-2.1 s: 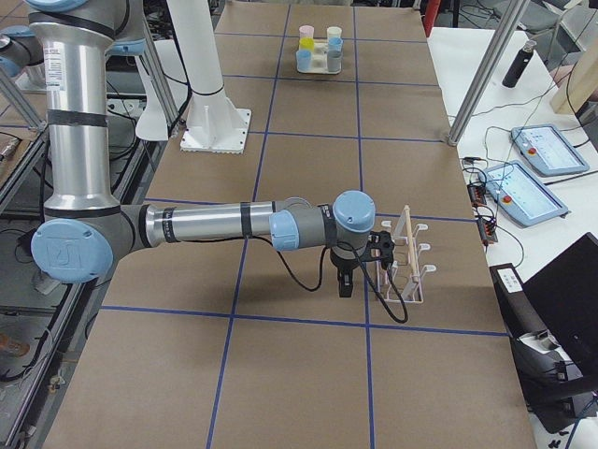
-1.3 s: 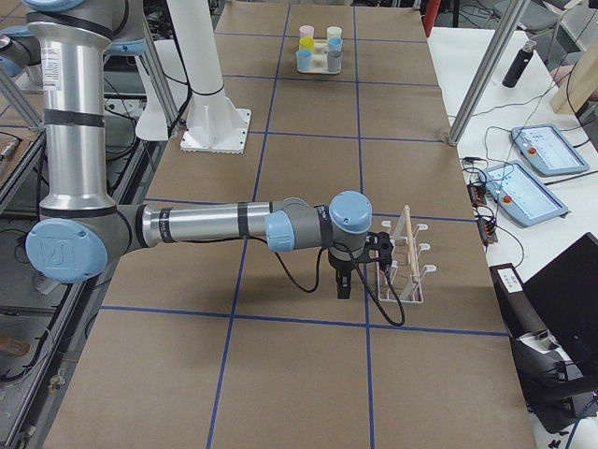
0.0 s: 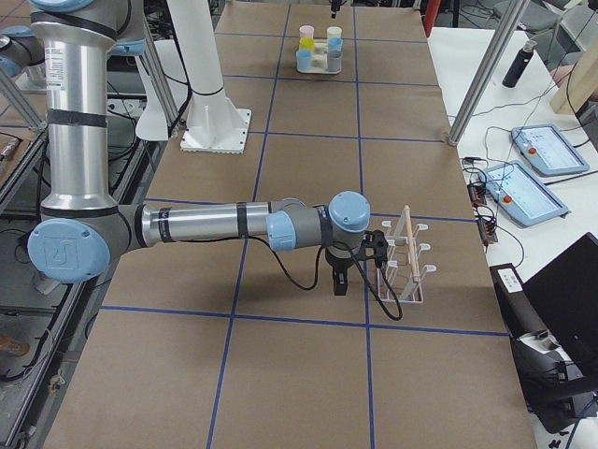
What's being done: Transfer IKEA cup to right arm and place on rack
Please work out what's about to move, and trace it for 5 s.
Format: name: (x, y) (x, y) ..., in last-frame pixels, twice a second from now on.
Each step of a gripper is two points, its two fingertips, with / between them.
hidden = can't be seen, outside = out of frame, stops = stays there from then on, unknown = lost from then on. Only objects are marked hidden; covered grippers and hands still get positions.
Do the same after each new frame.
white cup: (334, 36) (334, 36) (334, 35) (335, 34) (337, 32) (345, 20) (349, 22) (347, 44) (352, 60) (358, 68) (359, 72)
robot's left gripper: (336, 17)/(332, 23) (336, 23)/(332, 29) (336, 26)/(333, 32) (335, 32)/(335, 33) (338, 27)/(338, 28) (345, 3)/(345, 4) (348, 16)/(348, 16) (342, 43)/(343, 43) (348, 55)/(348, 55) (351, 66)/(351, 66) (353, 70)/(353, 70)
robot's right gripper: (334, 258)/(336, 288) (333, 257)/(335, 286) (332, 257)/(335, 286) (331, 255)/(335, 284) (332, 253)/(336, 281) (334, 241)/(338, 269) (345, 195)/(345, 221) (349, 160)/(347, 184) (352, 132)/(339, 152) (363, 114)/(344, 129) (371, 107)/(348, 116)

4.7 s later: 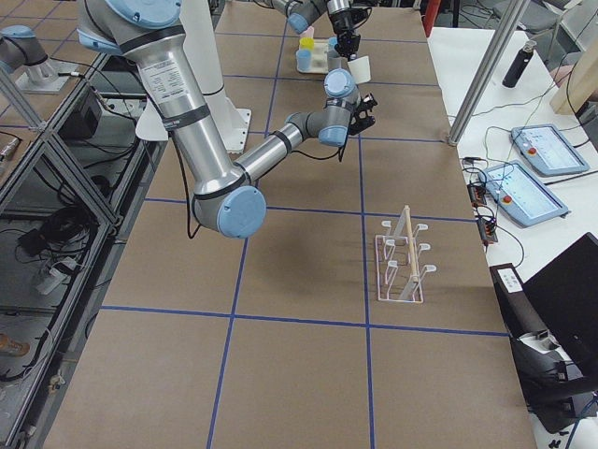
white cup: (360, 70) (358, 74) (356, 77) (354, 79) (352, 81) (350, 81) (349, 81) (349, 80) (355, 92) (367, 131) (380, 172)
robot's left gripper: (352, 67)/(353, 67) (353, 71)/(354, 71) (351, 74)/(352, 74) (345, 78)/(346, 78) (343, 79)/(344, 79) (341, 80)/(342, 80) (341, 80)/(342, 80) (336, 80)/(345, 76) (335, 76)/(348, 69) (338, 74)/(351, 65) (341, 70)/(355, 62)
robot's right gripper: (369, 111)/(347, 123) (370, 103)/(347, 111) (369, 98)/(346, 104) (368, 95)/(346, 102) (365, 93)/(343, 100) (362, 93)/(341, 100) (359, 92)/(343, 98) (359, 91)/(344, 96) (369, 100)/(353, 108) (381, 141)/(369, 156) (396, 176)/(390, 195)

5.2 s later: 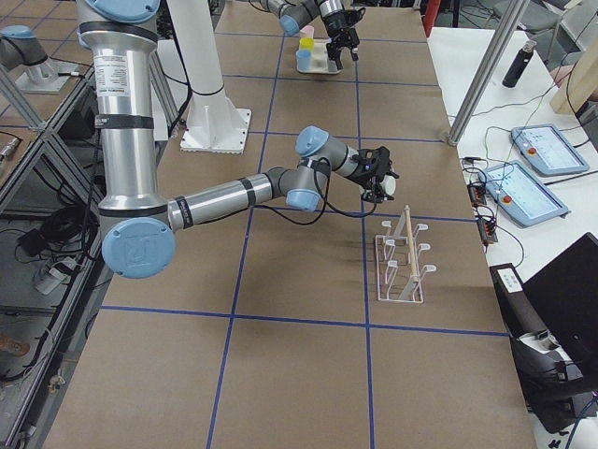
white cup: (384, 185) (378, 200) (376, 211) (381, 212) (385, 213) (388, 215) (388, 220) (387, 226) stops
robot's left gripper: (341, 70)/(355, 61) (341, 69)/(355, 61) (341, 70)/(355, 62) (341, 70)/(355, 62) (341, 69)/(355, 62) (341, 69)/(355, 61) (340, 69)/(354, 61) (340, 69)/(354, 61) (340, 69)/(354, 61) (345, 65)/(358, 58) (354, 51)/(361, 50)
robot's right gripper: (397, 184)/(393, 203) (392, 198)/(390, 214) (394, 200)/(391, 215) (399, 194)/(396, 209) (404, 199)/(401, 213) (408, 205)/(404, 219) (410, 207)/(407, 222) (413, 210)/(409, 224) (413, 210)/(409, 226) (411, 197)/(406, 218) (394, 178)/(392, 201)

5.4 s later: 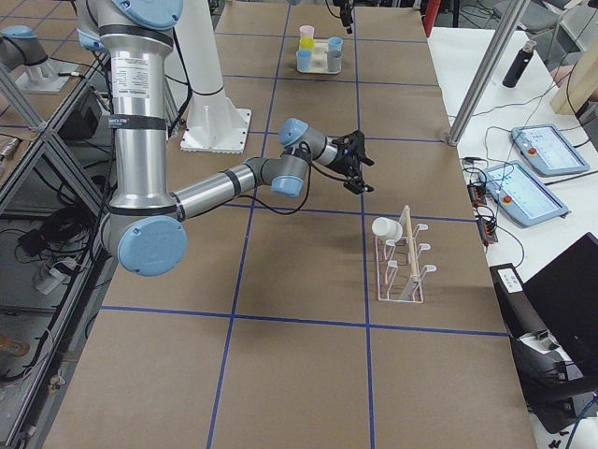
pink cup: (306, 35) (306, 35) (306, 35) (306, 35) (306, 34) (306, 33) (310, 28) (319, 18) (338, 19) (354, 20) (344, 27)
robot's left gripper: (352, 27)/(351, 36) (325, 13)/(320, 21) (308, 14)/(304, 23) (309, 20)/(306, 28) (309, 25)/(307, 31) (306, 31)/(306, 31) (310, 21)/(310, 22) (317, 11)/(318, 11) (338, 8)/(338, 8) (347, 19)/(348, 18) (333, 34)/(334, 34)
robot's right gripper: (374, 166)/(374, 190) (357, 161)/(357, 185) (354, 157)/(353, 181) (353, 155)/(351, 180) (351, 156)/(349, 180) (350, 153)/(347, 177) (350, 151)/(347, 175) (354, 133)/(348, 158) (346, 108)/(338, 132) (332, 88)/(323, 113) (323, 67)/(313, 91)

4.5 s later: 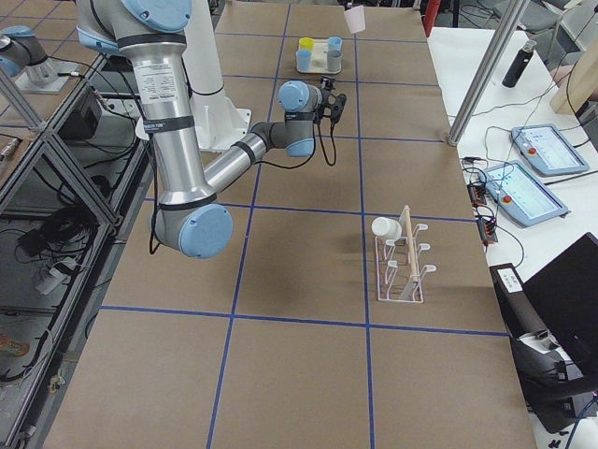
pink cup: (355, 20) (344, 26) (334, 29) (326, 22) (319, 25) (315, 27) (313, 28) (311, 29) (311, 29) (315, 33) (332, 78)
robot's left gripper: (348, 16)/(348, 16) (334, 34)/(335, 34) (323, 30)/(324, 30) (318, 26)/(318, 26) (312, 30)/(312, 29) (306, 34)/(306, 33) (303, 34)/(303, 34) (302, 35)/(303, 34) (296, 40)/(309, 25) (301, 39)/(316, 20) (314, 43)/(328, 24)
robot's right gripper: (333, 90)/(324, 114) (324, 69)/(314, 93) (324, 44)/(310, 67) (322, 35)/(306, 55) (319, 33)/(304, 52) (319, 32)/(304, 52) (320, 33)/(304, 52) (319, 34)/(307, 49) (319, 34)/(308, 48) (323, 36)/(313, 50) (339, 74)/(333, 91)

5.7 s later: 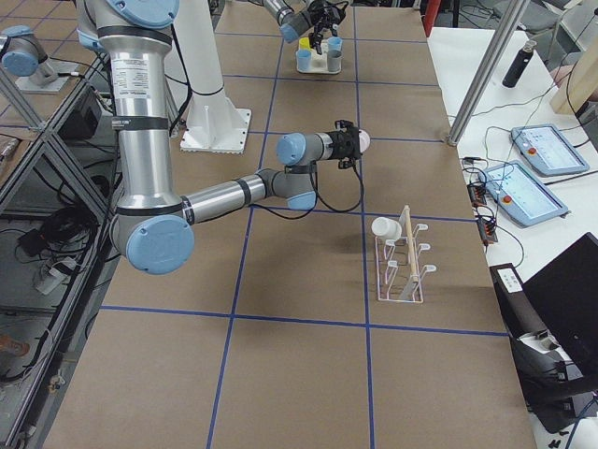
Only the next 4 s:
pink cup: (356, 142) (367, 170) (379, 199) (388, 222) (390, 230) (391, 238) (390, 243) (389, 247) (386, 250)
robot's left gripper: (320, 54)/(334, 37) (323, 59)/(337, 43) (325, 62)/(339, 46) stops
robot's right gripper: (359, 132)/(360, 152) (380, 168)/(382, 187) (388, 190)/(389, 211) (389, 212)/(390, 232) (394, 219)/(396, 239) (397, 224)/(399, 243) (396, 228)/(398, 248) (394, 232)/(396, 251) (391, 216)/(394, 242)

